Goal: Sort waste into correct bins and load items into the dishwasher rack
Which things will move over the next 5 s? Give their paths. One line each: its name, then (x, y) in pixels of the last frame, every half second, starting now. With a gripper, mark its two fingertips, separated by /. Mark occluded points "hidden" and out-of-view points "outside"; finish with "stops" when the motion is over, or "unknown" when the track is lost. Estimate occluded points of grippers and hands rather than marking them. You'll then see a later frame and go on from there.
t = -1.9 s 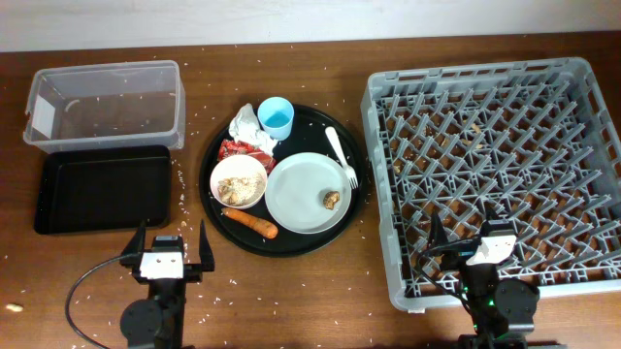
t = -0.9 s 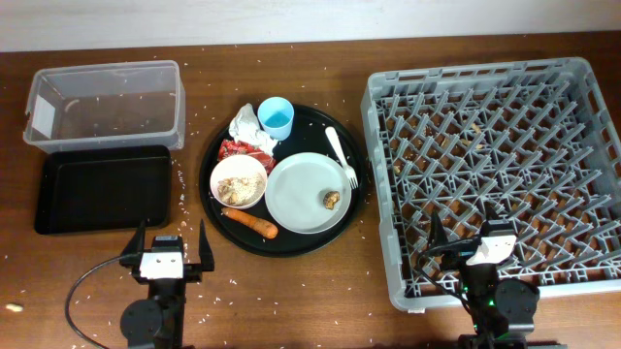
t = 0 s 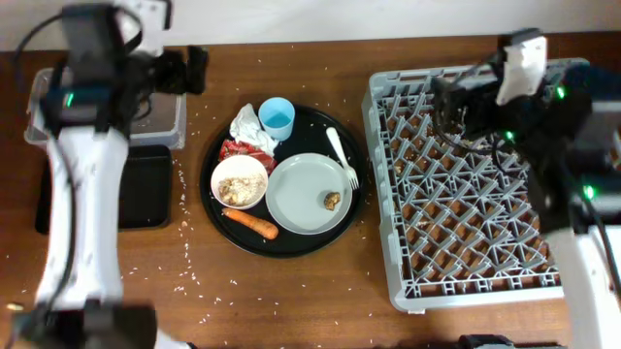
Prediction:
light blue cup: (276, 117) (275, 119) (278, 120) (281, 121) (272, 77) (301, 71) (360, 65) (384, 96) (397, 138) (408, 172) (408, 172)
robot's left gripper: (148, 49)/(203, 57) (245, 119)/(270, 123) (262, 98)/(262, 98) (272, 122)/(272, 122) (263, 74)/(263, 74) (318, 81)/(318, 81) (305, 80)/(308, 72) (256, 99)/(273, 97) (245, 102)/(264, 101) (203, 77)/(228, 77) (269, 169)/(285, 171)
robot's right gripper: (434, 80)/(489, 62) (402, 107)/(439, 97) (403, 107)/(437, 98) (403, 108)/(437, 98) (368, 77)/(393, 60) (304, 89)/(313, 73) (354, 70)/(361, 63) (420, 130)/(444, 134) (393, 166)/(418, 166) (363, 109)/(413, 105) (369, 103)/(417, 103)

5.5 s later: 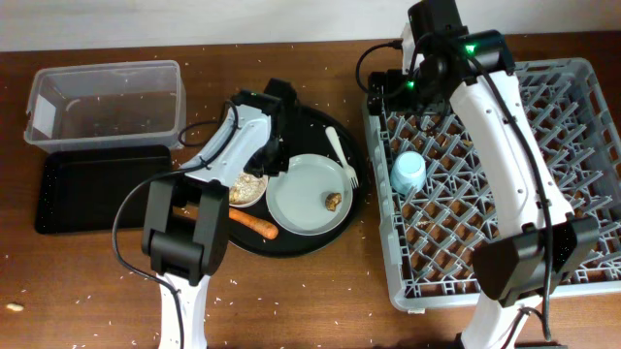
pink bowl: (239, 181) (182, 166) (129, 166) (101, 174) (102, 166) (124, 142) (217, 158) (239, 162) (242, 161) (268, 140) hidden
rice leftovers: (239, 189) (180, 173) (126, 180) (101, 206) stops
robot's left gripper: (260, 172)/(269, 173) (256, 177)/(256, 177) (125, 158)/(125, 158) (96, 164)/(96, 164) (90, 158)/(90, 158) (96, 139)/(96, 139) (268, 155)/(268, 155) (192, 105)/(229, 102) (105, 121)/(139, 102) (104, 124)/(138, 104) (97, 116)/(132, 97)
robot's right gripper: (368, 104)/(416, 104) (368, 104)/(416, 104) (368, 104)/(416, 104) (368, 105)/(416, 105) (369, 107)/(416, 107) (369, 108)/(417, 108) (362, 108)/(409, 108) (303, 104)/(345, 96) (254, 156)/(268, 153) (285, 142)/(285, 142) (503, 80)/(504, 80)

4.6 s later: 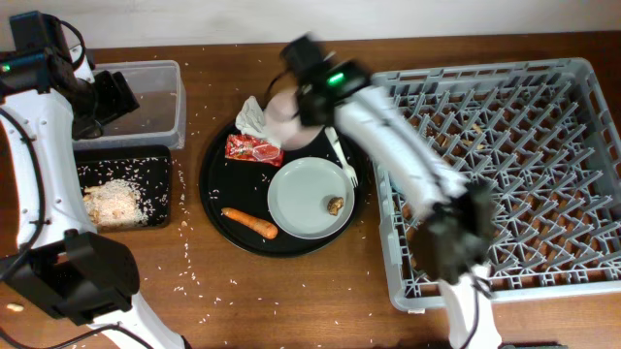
pink bowl: (292, 118) hidden (486, 100) (464, 101) hidden (466, 109) stops
robot's left gripper: (101, 124)/(137, 105) (96, 115)/(132, 96) (96, 114)/(132, 95) (96, 114)/(132, 95) (139, 108)/(175, 99) (139, 108)/(175, 99) (139, 108)/(176, 99) (139, 108)/(176, 99) (142, 109)/(179, 104) (226, 142)/(260, 149) (321, 188)/(344, 210)
robot's right gripper: (328, 105)/(328, 105) (516, 85)/(516, 85) (486, 94)/(487, 94) (415, 123)/(458, 107) (438, 69)/(478, 71) (444, 104)/(478, 109) (452, 101)/(486, 105) (446, 102)/(492, 105) (390, 98)/(444, 93) (395, 98)/(451, 97) (396, 97)/(453, 97)

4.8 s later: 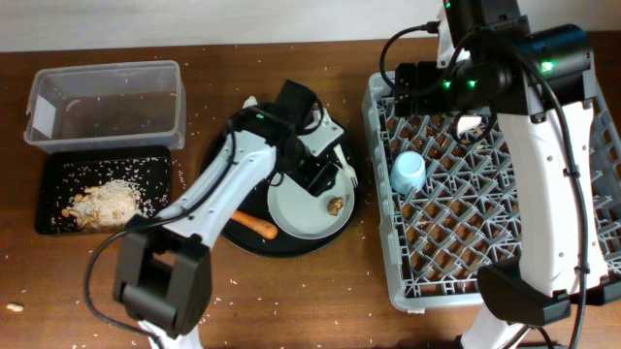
grey plate: (310, 198) (310, 198) (310, 198) (309, 194) (267, 188) (166, 180) (65, 171) (15, 142) (10, 155) (120, 96) (194, 98)
brown food scrap: (335, 206) (335, 206) (335, 206) (334, 205) (293, 199) (192, 186) (92, 174) (44, 150) (95, 191) (98, 191) hidden
clear plastic bin: (107, 106) (107, 106) (107, 106) (107, 106) (107, 106) (107, 106) (107, 106) (107, 106) (107, 106) (117, 75) (117, 75)
robot's left gripper: (306, 164)/(332, 184) (311, 187)/(332, 207) (262, 177)/(288, 187) (275, 188)/(276, 189) (244, 147)/(244, 147) (95, 135)/(95, 135) outside outside outside (71, 117)/(71, 117) (225, 103)/(225, 103)
robot's right gripper: (396, 98)/(453, 97) (396, 97)/(453, 97) (394, 98)/(450, 97) (394, 98)/(450, 97) (394, 98)/(450, 98) (394, 98)/(450, 97) (391, 79)/(447, 75) (392, 77)/(449, 74) (392, 80)/(449, 76) (385, 73)/(441, 69) (308, 95)/(346, 83)

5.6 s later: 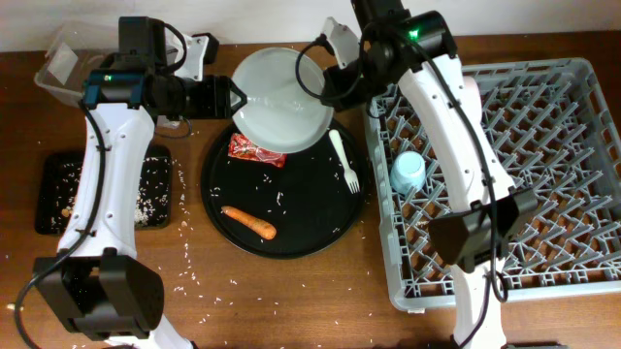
grey plate: (281, 100) (411, 139) (477, 164) (463, 188) stops
crumpled white napkin: hidden (262, 123) (262, 123) (262, 123) (262, 123) (263, 124) (267, 127) (270, 130) (267, 124) (187, 118) (137, 119)
red wrapper: (257, 149) (257, 149) (257, 149) (257, 149) (257, 149) (257, 150) (258, 152) (258, 154) (258, 164) (257, 173) (257, 173)
clear plastic bin: (117, 75) (117, 75) (117, 75) (117, 75) (117, 75) (116, 77) (111, 86) (105, 95) (102, 101) stops
robot's left gripper: (221, 100)/(245, 99) (199, 93)/(235, 93) (197, 93)/(233, 92) (197, 92)/(233, 91) (162, 86)/(206, 89) (93, 73)/(133, 71) (113, 117)/(149, 111) (238, 102)/(273, 113) (269, 142)/(269, 142) (135, 74)/(140, 74) (159, 107)/(208, 105)
robot's right gripper: (323, 99)/(325, 98) (502, 111)/(502, 111) (526, 170)/(526, 170) (480, 178)/(522, 179) (363, 109)/(408, 105) (346, 123)/(388, 117) (346, 123)/(388, 117) (348, 123)/(393, 116) (350, 123)/(396, 116) stops

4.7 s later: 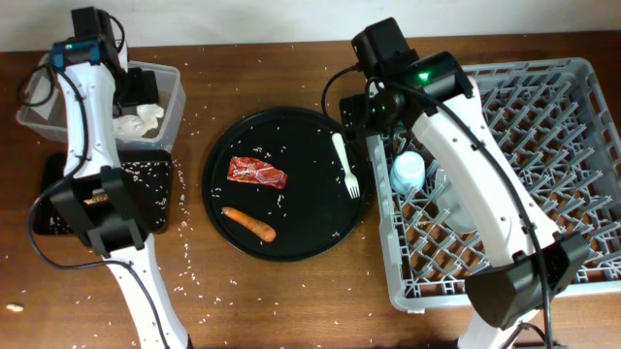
red wrapper: (257, 173) (257, 173) (262, 179) (269, 188) (268, 189) (238, 145) hidden hidden (158, 112) stops
carrot: (249, 224) (249, 224) (255, 231) (263, 240) (263, 240) (263, 240) (263, 240) (263, 240) (262, 240) (259, 238) (256, 236)
white plastic fork: (345, 166) (345, 166) (349, 169) (353, 174) stops
round black tray: (285, 184) (285, 184) (289, 189) (294, 196) stops
robot's left gripper: (107, 105)/(153, 99) (216, 139)/(260, 146) (245, 163)/(274, 175) (239, 150)/(271, 162) (254, 175)/(287, 198) (252, 143)/(252, 143) (105, 92)/(153, 88) (198, 162)/(247, 161) (241, 224)/(285, 218) (242, 237)/(285, 232) (252, 222)/(259, 222)
robot's right gripper: (351, 124)/(397, 116) (352, 127)/(398, 119) (353, 127)/(399, 118) (354, 128)/(400, 119) (354, 130)/(400, 121) (355, 130)/(401, 121) (354, 130)/(400, 121) (357, 129)/(403, 120) (372, 129)/(418, 123) stops

